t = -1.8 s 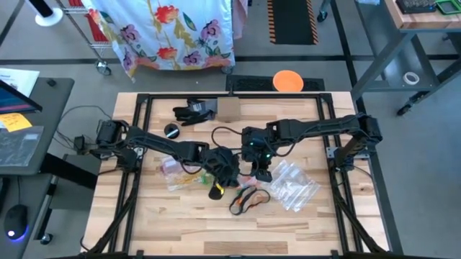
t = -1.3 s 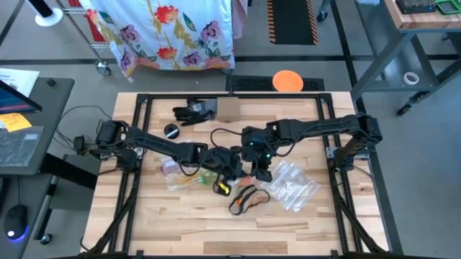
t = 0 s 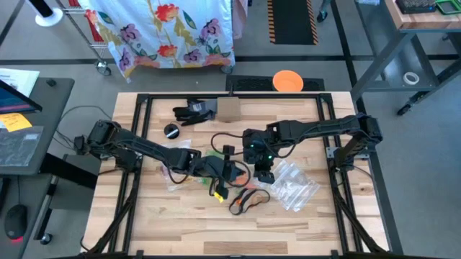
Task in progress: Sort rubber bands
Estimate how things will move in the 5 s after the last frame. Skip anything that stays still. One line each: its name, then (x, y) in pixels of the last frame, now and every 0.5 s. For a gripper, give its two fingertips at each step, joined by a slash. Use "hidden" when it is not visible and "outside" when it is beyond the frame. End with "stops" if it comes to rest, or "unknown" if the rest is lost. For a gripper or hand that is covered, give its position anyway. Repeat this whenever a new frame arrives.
clear zip bag with orange rubber bands: (249, 176) (249, 178) (249, 178) (249, 178) (250, 181) (252, 184) (251, 184) (249, 166) (246, 147) (242, 150) (243, 153)
orange rubber band: (241, 178) (241, 182) (244, 178) (243, 179) (244, 184) (245, 189) (243, 189) (235, 172) (230, 155) (237, 156) (239, 156)
robot's left gripper: (245, 171)/(245, 171) (245, 177)/(245, 177) (250, 169)/(250, 169) (248, 169)/(248, 169) (251, 178)/(251, 178) (249, 188)/(249, 188) (248, 190)/(248, 190) (235, 175)/(235, 175) (237, 148)/(237, 148) (244, 145)/(244, 145) (246, 144)/(246, 144)
robot's right gripper: (254, 178)/(254, 178) (254, 178)/(254, 178) (255, 179)/(255, 179) (255, 179)/(255, 179) (255, 179)/(255, 179) (256, 183)/(256, 183) (259, 184)/(259, 184) (254, 160)/(254, 160) (252, 150)/(252, 150) (246, 151)/(247, 151) (248, 151)/(248, 150)

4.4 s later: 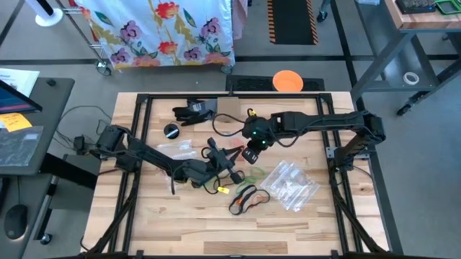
clear zip bag with orange rubber bands: (242, 149) (243, 153) (244, 156) (244, 159) (244, 160) (244, 161) (243, 162) (243, 162) (248, 163) (259, 165) (263, 170)
orange rubber band: (237, 155) (238, 156) (240, 157) (241, 158) (242, 161) (244, 164) (244, 164) (244, 166) (247, 166) (258, 168) (262, 172)
robot's left gripper: (244, 146)/(244, 146) (245, 143)/(245, 143) (247, 142)/(247, 142) (245, 145)/(245, 145) (245, 147)/(246, 148) (240, 143)/(243, 149) (238, 153)/(240, 158) (235, 149)/(236, 154) (209, 144)/(212, 150) (222, 137)/(226, 143) (235, 178)/(235, 185)
robot's right gripper: (247, 150)/(247, 150) (247, 150)/(247, 150) (246, 158)/(246, 158) (248, 158)/(248, 158) (248, 159)/(248, 159) (250, 160)/(250, 160) (250, 161)/(250, 161) (251, 161)/(251, 161) (258, 164)/(258, 164) (271, 168)/(271, 167) (275, 171)/(275, 170)

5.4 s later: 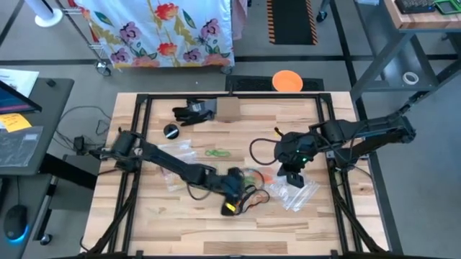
clear zip bag with orange rubber bands: (264, 175) (266, 177) (270, 181) (271, 183) (269, 186) (265, 191) (263, 192) (262, 196) stops
orange rubber band: (265, 178) (266, 179) (271, 184) (273, 187) (267, 190) (265, 196) (263, 196) (259, 201) stops
robot's left gripper: (245, 193)/(245, 200) (255, 194)/(255, 201) (254, 190)/(255, 196) (251, 194)/(251, 198) (253, 197)/(253, 197) (247, 190)/(247, 190) (254, 186)/(254, 186) (255, 185)/(255, 185) (256, 188)/(256, 188) (256, 189)/(256, 189) (254, 192)/(254, 192)
robot's right gripper: (278, 175)/(278, 175) (280, 179)/(280, 179) (282, 187)/(282, 186) (283, 188)/(283, 188) (283, 188)/(283, 188) (279, 190)/(279, 189) (269, 190)/(269, 190) (269, 197)/(269, 197) (268, 196)/(268, 196) stops

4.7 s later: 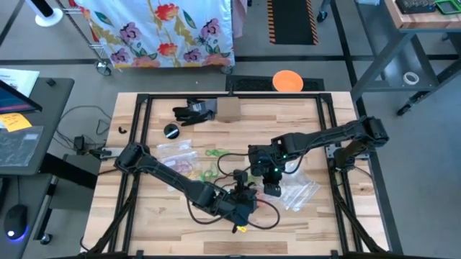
clear zip bag with orange rubber bands: (261, 194) (261, 196) (260, 197) (260, 196) (260, 197) (260, 197) (259, 197) (263, 195) (270, 191) (272, 188) (273, 187)
orange rubber band: (259, 198) (259, 200) (258, 201) (258, 201) (257, 201) (258, 203) (257, 202) (262, 198) (270, 196) (270, 193) (271, 191)
robot's left gripper: (256, 190)/(256, 190) (253, 192)/(253, 192) (252, 183)/(252, 183) (251, 184)/(251, 184) (250, 190)/(250, 190) (251, 189)/(251, 189) (252, 190)/(251, 195) (234, 189)/(235, 193) (240, 199)/(239, 204) (238, 191)/(237, 196) (242, 198)/(241, 203)
robot's right gripper: (265, 193)/(265, 193) (262, 194)/(263, 194) (262, 195)/(262, 195) (262, 195)/(262, 195) (262, 195)/(262, 195) (261, 195)/(261, 195) (261, 195)/(261, 195) (269, 192)/(269, 192) (284, 193)/(284, 192) stops

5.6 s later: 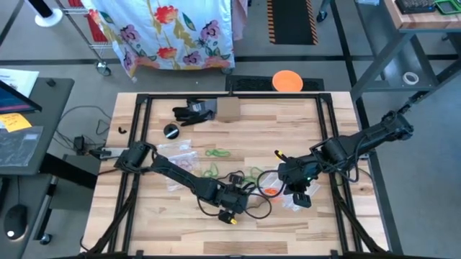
clear zip bag with orange rubber bands: (273, 187) (273, 187) (274, 188) (269, 191) (261, 194) (258, 195) (257, 197) stops
orange rubber band: (271, 191) (272, 191) (272, 193) (268, 196) (259, 198) (256, 200) (256, 201) stops
orange rubber band: hidden hidden hidden hidden (246, 201) (248, 202) (251, 202) (254, 202) stops
robot's left gripper: (242, 196)/(240, 201) (241, 195)/(240, 200) (240, 195)/(240, 196) (224, 185)/(224, 185) (232, 192)/(232, 192) (257, 194)/(257, 194) (256, 197)/(256, 197) (256, 198)/(256, 198) (256, 193)/(256, 201) (248, 192)/(249, 199) (223, 185)/(225, 192)
robot's right gripper: (285, 194)/(285, 194) (285, 195)/(285, 194) (286, 195)/(285, 195) (285, 195)/(285, 195) (276, 197)/(276, 196) (267, 200)/(267, 200) (266, 199)/(266, 199) (265, 199)/(265, 199) (265, 199)/(265, 199) (266, 199)/(266, 199) (271, 197)/(271, 197)

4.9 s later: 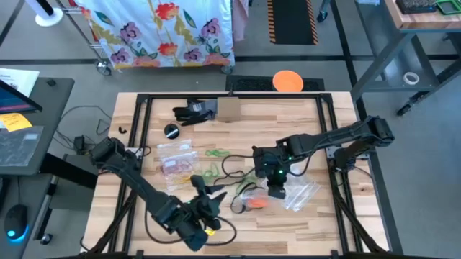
clear zip bag with orange rubber bands: (255, 199) (263, 198) (275, 186) (274, 176) (264, 170) (263, 170) stops
orange rubber band: (257, 204) (264, 200) (274, 190) (273, 180) (263, 173) stops
orange rubber band: (256, 204) (263, 201) (274, 191) (272, 180) (263, 173) stops
robot's left gripper: (224, 184)/(227, 191) (223, 186)/(225, 192) (239, 188)/(238, 194) (246, 171)/(245, 176) (246, 161)/(246, 167) (246, 160)/(246, 166) (247, 162)/(246, 167) (247, 158)/(247, 161) (247, 161)/(247, 161) stops
robot's right gripper: (270, 197)/(270, 197) (272, 200)/(272, 200) (292, 193)/(292, 193) (284, 171)/(284, 171) (278, 168)/(278, 168) (276, 167)/(276, 167) (275, 167)/(274, 166) (274, 166)/(274, 166) (274, 166)/(274, 166) (274, 166)/(274, 166) (270, 165)/(270, 164)

